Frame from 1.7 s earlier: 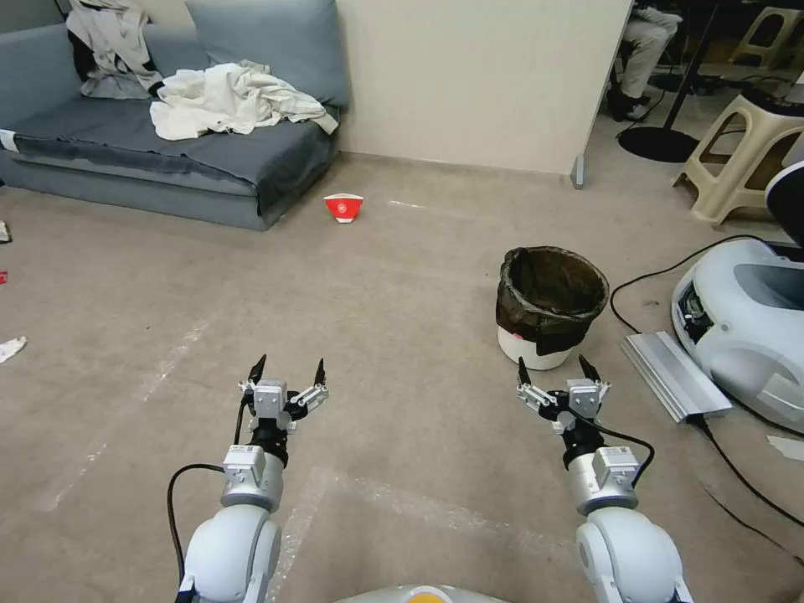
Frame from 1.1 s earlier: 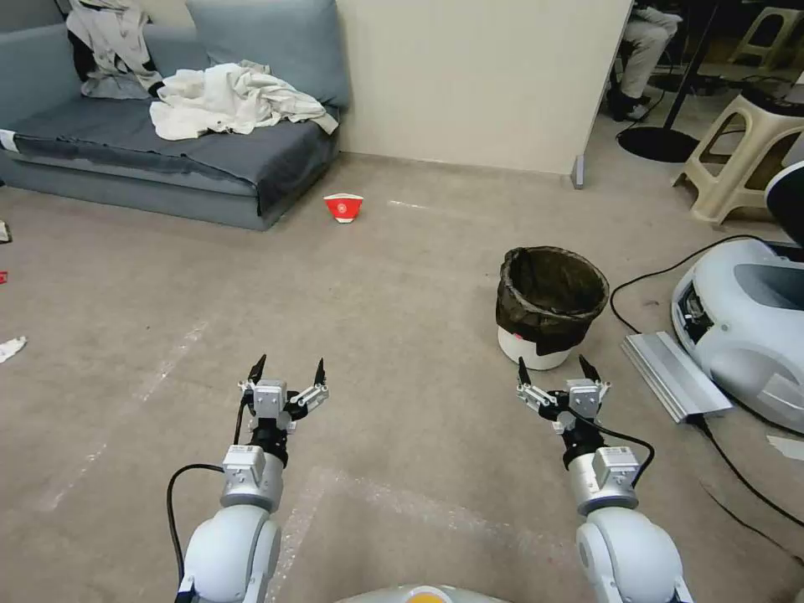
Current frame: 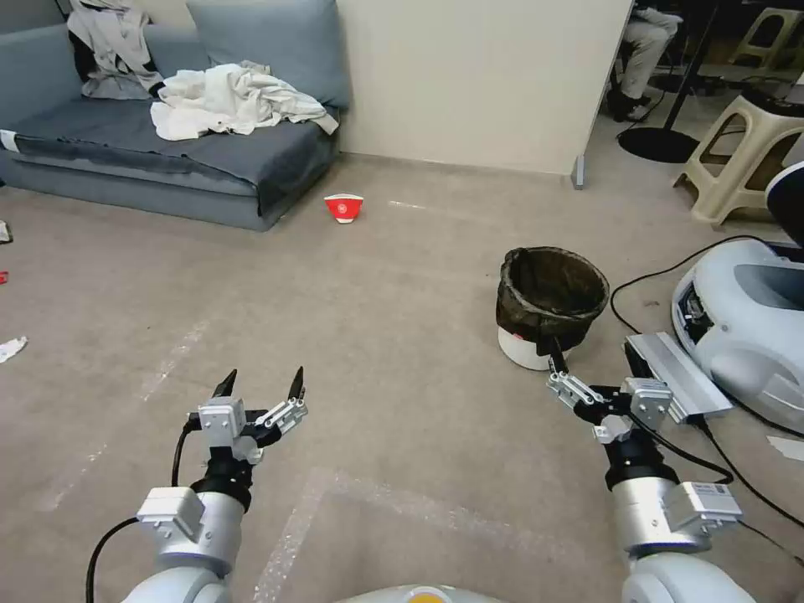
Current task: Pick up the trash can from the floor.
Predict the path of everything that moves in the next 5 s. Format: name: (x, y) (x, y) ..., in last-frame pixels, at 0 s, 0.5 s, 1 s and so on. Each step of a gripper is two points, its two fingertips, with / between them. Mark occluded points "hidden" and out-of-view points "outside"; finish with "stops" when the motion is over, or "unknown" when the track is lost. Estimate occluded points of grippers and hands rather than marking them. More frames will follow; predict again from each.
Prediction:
trash can with black liner: (549, 305) (503, 298) (457, 290) (420, 288) (412, 291) (413, 310) (415, 333) (417, 356) (418, 366) (418, 377) (418, 388)
robot's left gripper: (238, 371)/(304, 368) (238, 374)/(304, 370) (238, 374)/(304, 370) (235, 373)/(301, 368) (235, 371)/(301, 366) (236, 373)/(301, 368) (235, 373)/(301, 368) (234, 373)/(300, 368) (234, 372)/(300, 367) (237, 367)/(302, 363) (294, 347)/(351, 349)

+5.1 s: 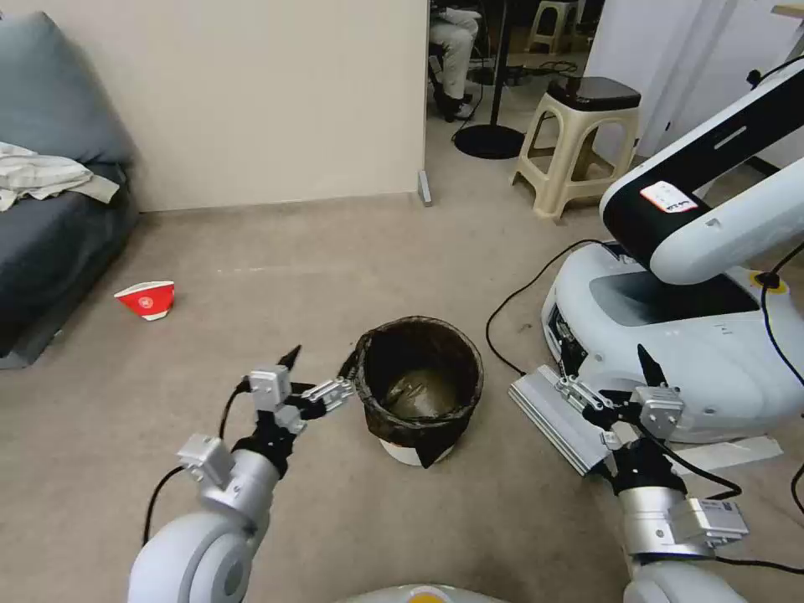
trash can with black liner: (418, 388) (418, 388) (418, 388) (418, 388) (418, 388) (418, 388) (416, 389) (413, 389) (408, 388) (402, 387) (392, 378)
robot's left gripper: (312, 350)/(366, 353) (355, 366)/(405, 368) (352, 341)/(401, 342) (333, 347)/(384, 351) (341, 358)/(389, 364) (346, 363)/(393, 371) (348, 363)/(394, 371) (355, 369)/(379, 373) (358, 374)/(363, 375) (356, 362)/(357, 363) (340, 348)/(341, 348)
robot's right gripper: (643, 342)/(568, 335) (654, 350)/(577, 342) stops

